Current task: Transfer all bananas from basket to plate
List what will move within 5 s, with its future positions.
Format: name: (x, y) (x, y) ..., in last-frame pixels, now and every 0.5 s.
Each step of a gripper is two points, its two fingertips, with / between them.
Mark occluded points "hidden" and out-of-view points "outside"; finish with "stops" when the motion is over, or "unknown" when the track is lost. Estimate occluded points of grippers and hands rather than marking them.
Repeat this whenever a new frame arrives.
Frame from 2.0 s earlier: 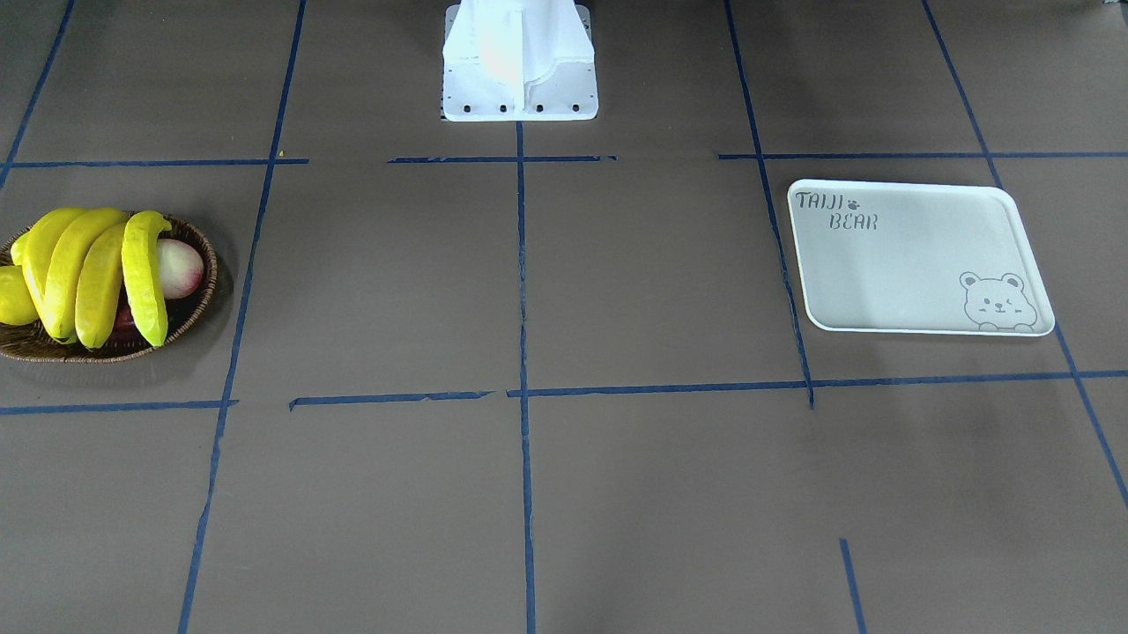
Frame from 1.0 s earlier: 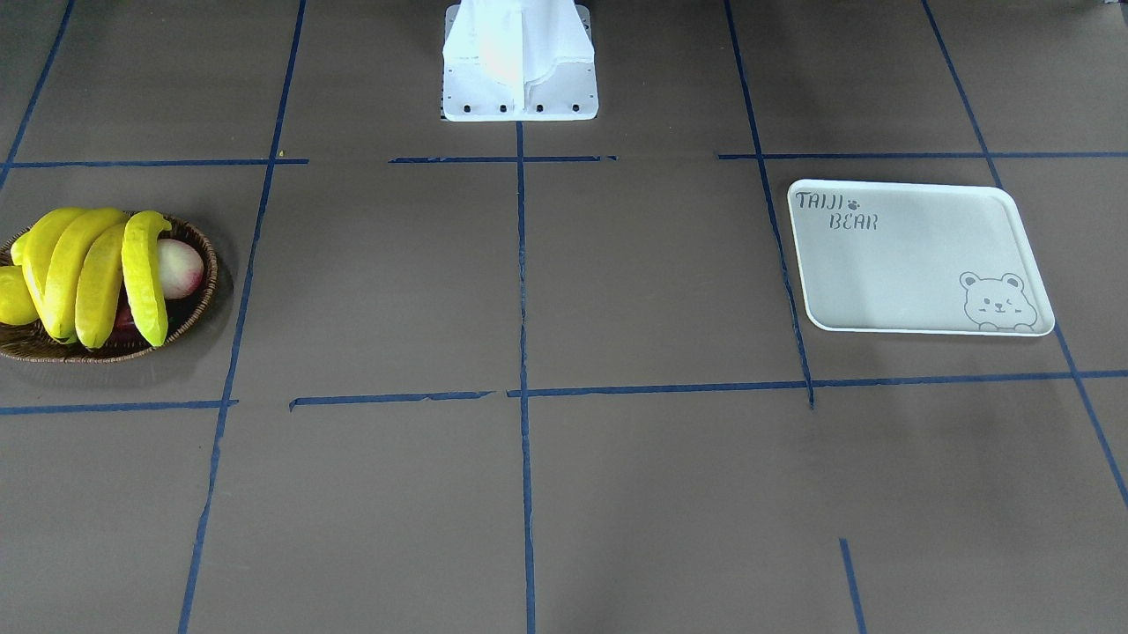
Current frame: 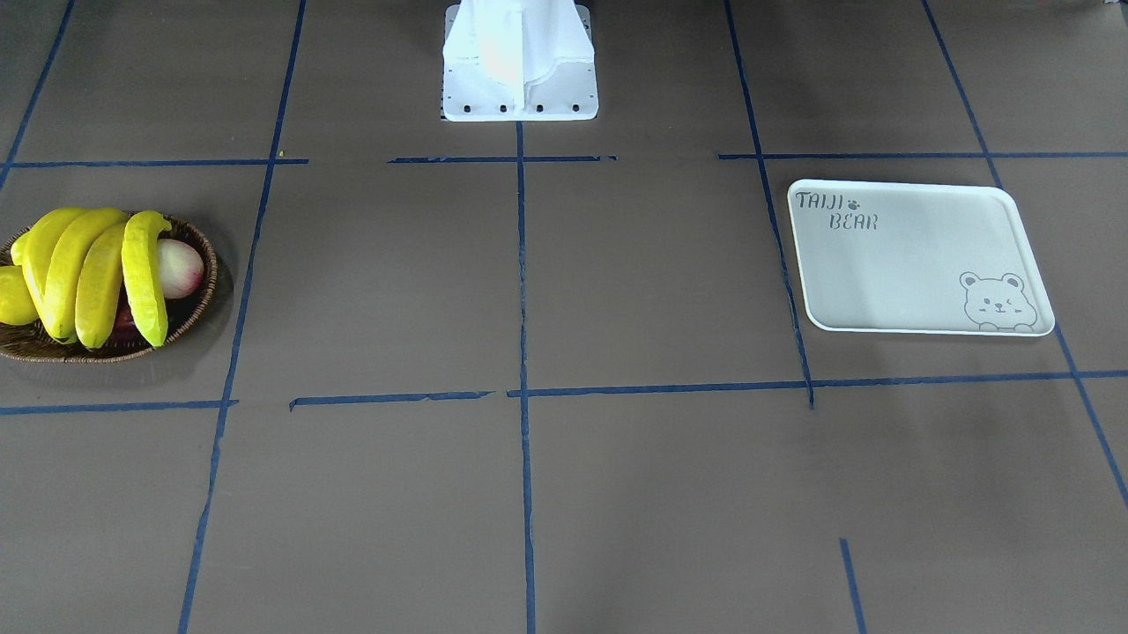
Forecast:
robot's right gripper: outside outside outside outside outside outside (66, 224)/outside (148, 209)/(75, 216) (184, 222)/(116, 230) stops

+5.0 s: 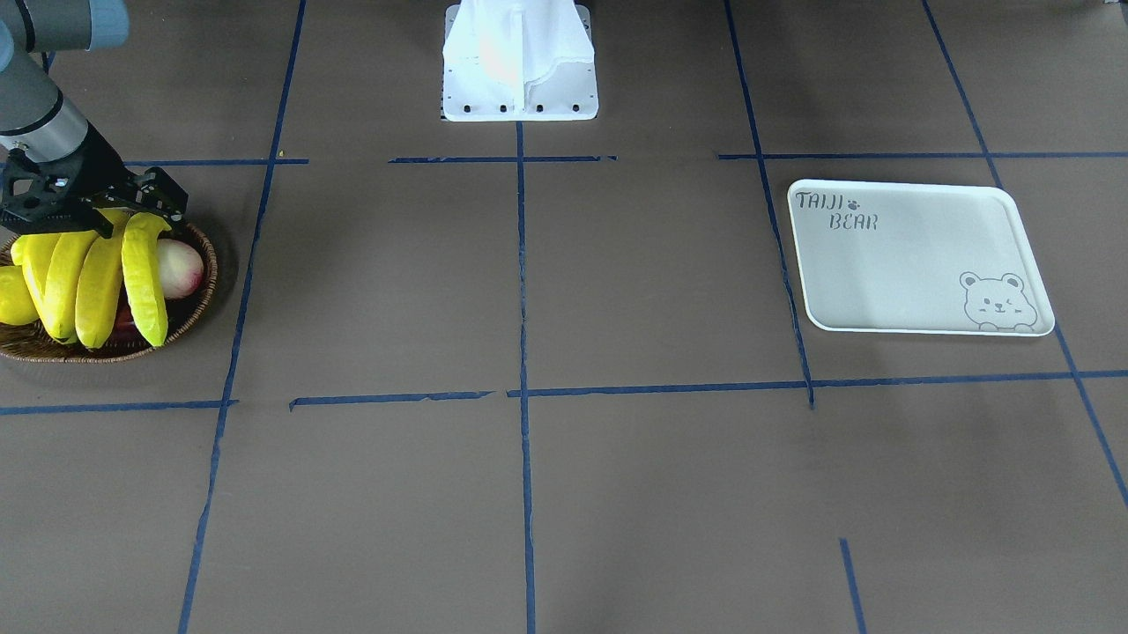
slender bright yellow banana: (143, 276) (144, 278) (148, 280) (234, 275) (327, 268) (430, 260) (496, 250) (544, 241) (562, 234) (568, 232) (576, 234)
robot's left gripper: outside outside outside outside outside/(1094, 295) (962, 321)/(923, 329) (807, 294)/(774, 301) (674, 261)/(630, 255) (602, 253)/(556, 245) (576, 245)/(531, 237) (558, 249)/(541, 246)
robot's right gripper: (183, 229)/(116, 234) (177, 233)/(126, 236) (164, 232)/(139, 234) (201, 226)/(177, 230) (354, 217)/(331, 222) (470, 214)/(450, 221) (527, 205)/(508, 214) (568, 198)/(549, 208) (577, 186)/(558, 197) stops

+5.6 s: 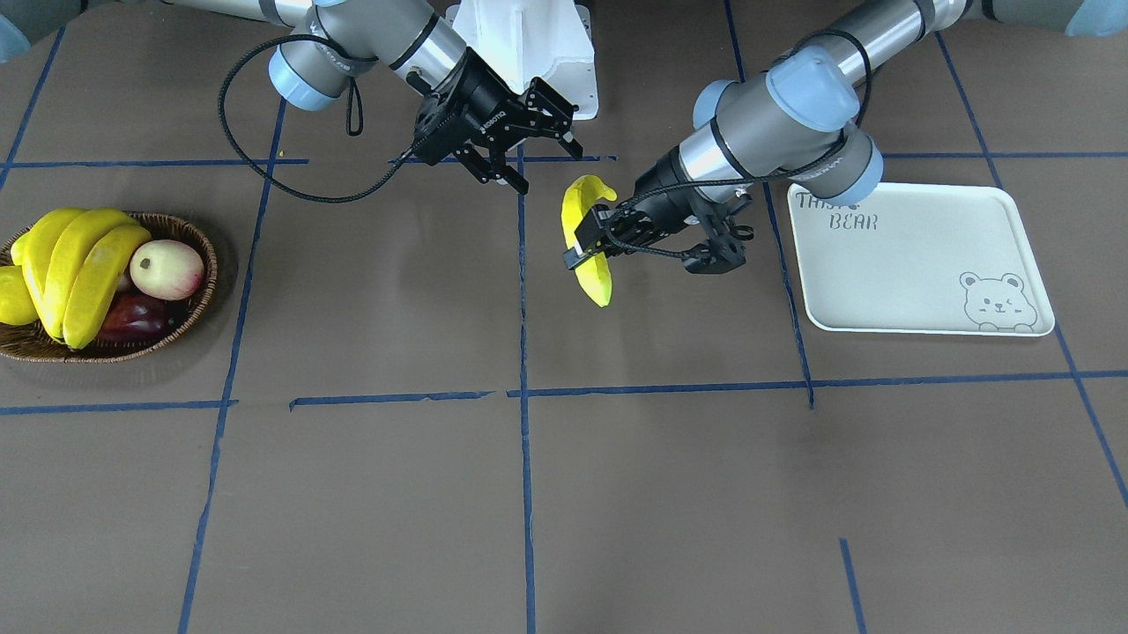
slender bright yellow banana: (585, 238) (689, 264) (830, 253) (976, 236) (977, 257) stops
robot's left gripper: (585, 261)/(569, 261) (763, 297)/(750, 300) (939, 276)/(925, 277) (988, 257)/(972, 258) (995, 258)/(968, 260) (1002, 257)/(955, 259) (990, 257)/(944, 256) (986, 262)/(940, 261) stops
robot's right gripper: (582, 157)/(532, 190) (508, 178)/(458, 206) (413, 209)/(356, 228) (353, 210)/(288, 226) (299, 215)/(232, 229) (182, 218)/(110, 232) (97, 214)/(23, 224) (90, 227)/(24, 232) (106, 240)/(53, 245) stops

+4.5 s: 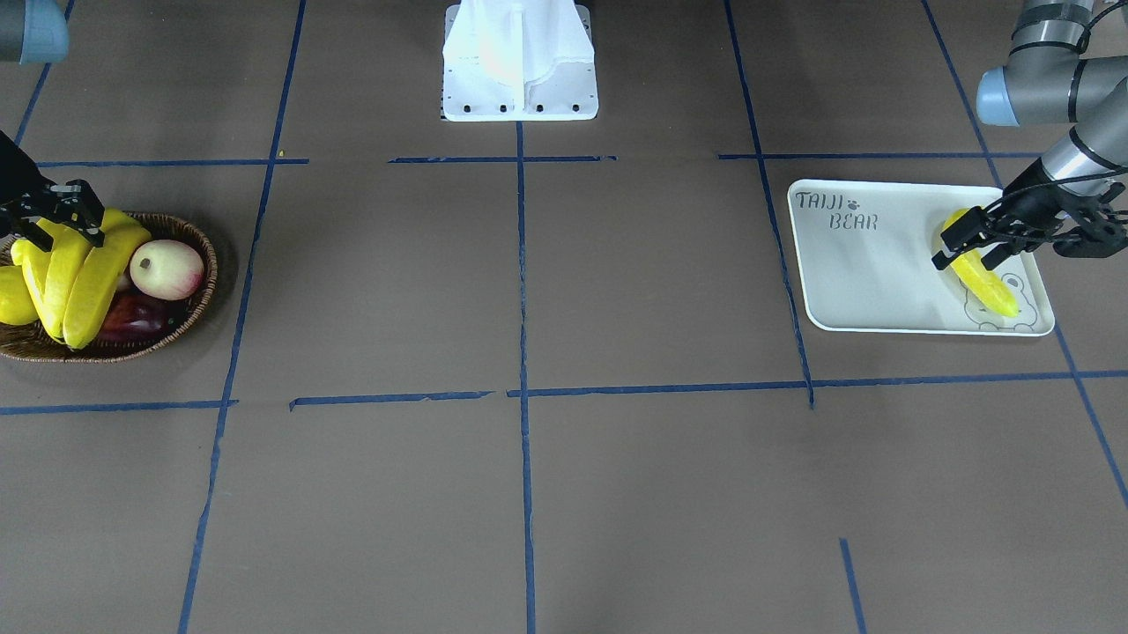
curved yellow banana: (65, 268) (65, 271) (64, 273) (40, 240) (15, 206) (125, 201) (358, 222) (481, 196) (518, 186) (530, 185) (540, 185)
robot's left gripper: (983, 266)/(937, 265) (983, 267)/(937, 266) (982, 268)/(936, 266) (981, 268)/(935, 267) (981, 268)/(935, 267) (968, 276)/(924, 277) (906, 287)/(874, 288) (721, 267)/(688, 267) (612, 233)/(571, 224) (548, 206)/(508, 192) (527, 206)/(508, 198)
robot's right gripper: (103, 242)/(56, 247) (100, 242)/(53, 246) (97, 243)/(55, 247) (85, 244)/(58, 246) (0, 215)/outside (68, 222)/(43, 227) (376, 205)/(354, 209) (525, 157)/(503, 166) (549, 155)/(527, 165) stops

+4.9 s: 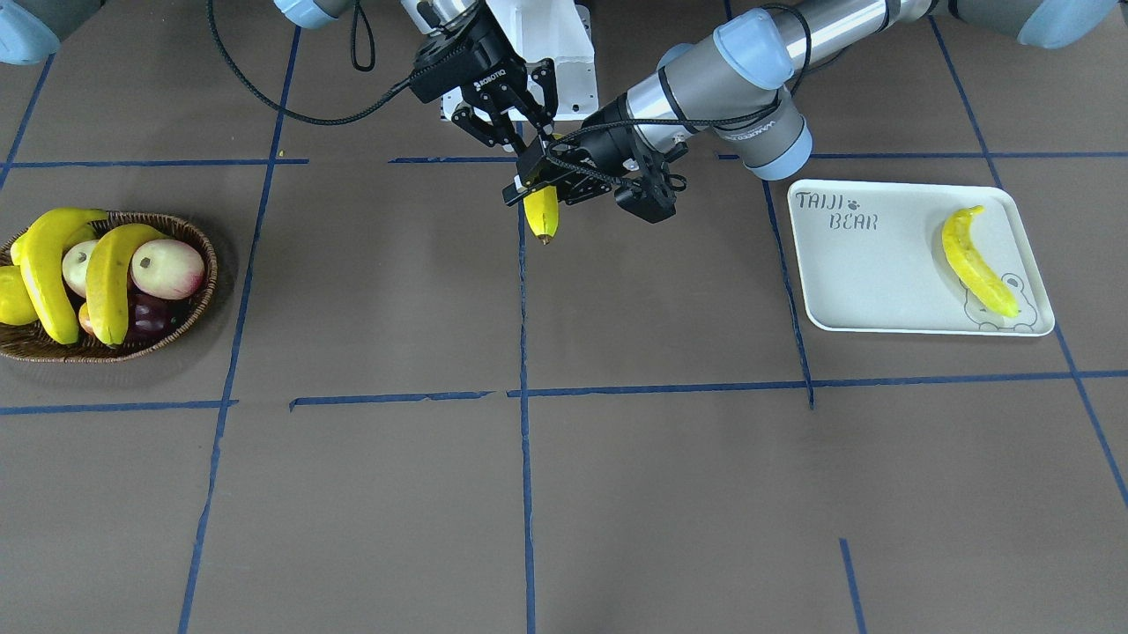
curved yellow banana: (539, 185) (541, 185) (581, 205) (682, 220) (842, 227) (913, 237) (902, 250) (891, 262) (885, 269) stops
robot's left gripper: (527, 205)/(506, 196) (530, 212)/(515, 205) (546, 224)/(531, 219) (698, 273)/(684, 273) (880, 264)/(867, 265) (933, 258)/(908, 261) (953, 246)/(911, 252) (964, 243)/(925, 247) stops
robot's right gripper: (557, 153)/(535, 163) (562, 142)/(530, 157) (568, 109)/(509, 141) (475, 122)/(416, 151) (332, 175)/(268, 195) (277, 193)/(210, 209) (196, 203)/(125, 216) (135, 209)/(62, 218) (140, 239)/(69, 244) (146, 241)/(77, 245) (146, 244)/(86, 248)

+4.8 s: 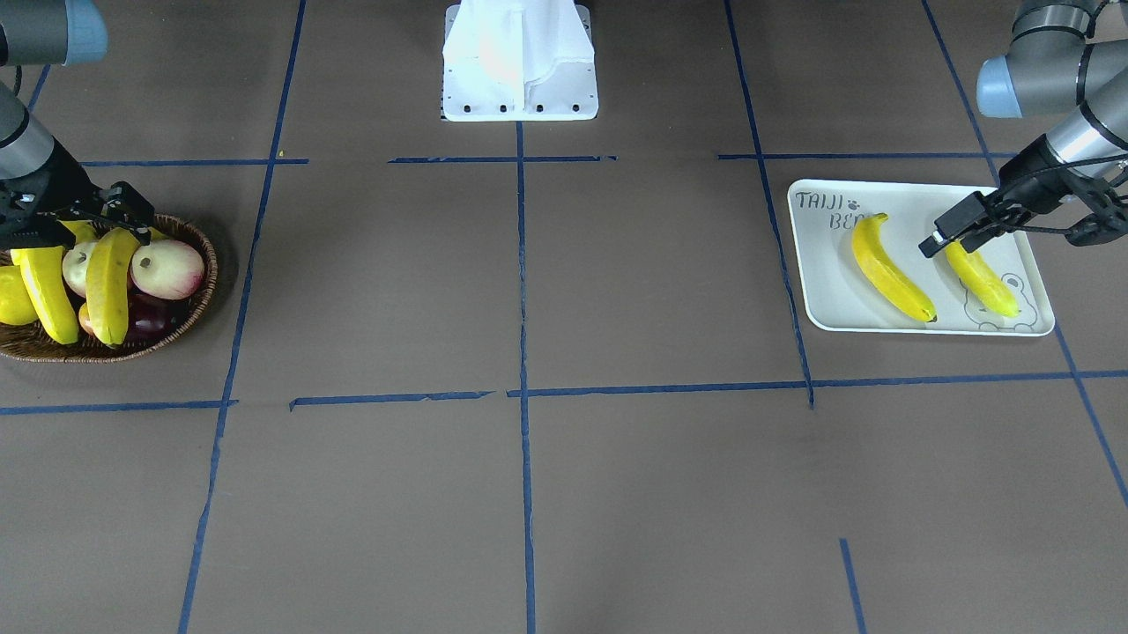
thick yellow banana: (109, 278) (101, 277) (107, 270) (145, 250) (257, 223) (375, 194) (492, 166) (514, 162) (517, 161) (524, 162) (625, 201)
robot's left gripper: (962, 249)/(924, 253) (962, 251)/(923, 255) (962, 256)/(924, 260) (957, 261)/(918, 264) (918, 278)/(881, 279) (769, 261)/(736, 256) (611, 224)/(576, 216) (549, 198)/(511, 186) (528, 186)/(500, 175) (524, 188)/(508, 182) (556, 212)/(541, 208)
robot's right gripper: (150, 241)/(81, 246) (137, 248)/(100, 250) (111, 231)/(81, 233) (158, 213)/(127, 219) (418, 196)/(392, 202) (517, 142)/(492, 152) (532, 131)/(507, 141) (541, 126)/(516, 136) (542, 124)/(517, 135) (548, 116)/(509, 133) (550, 90)/(490, 120)

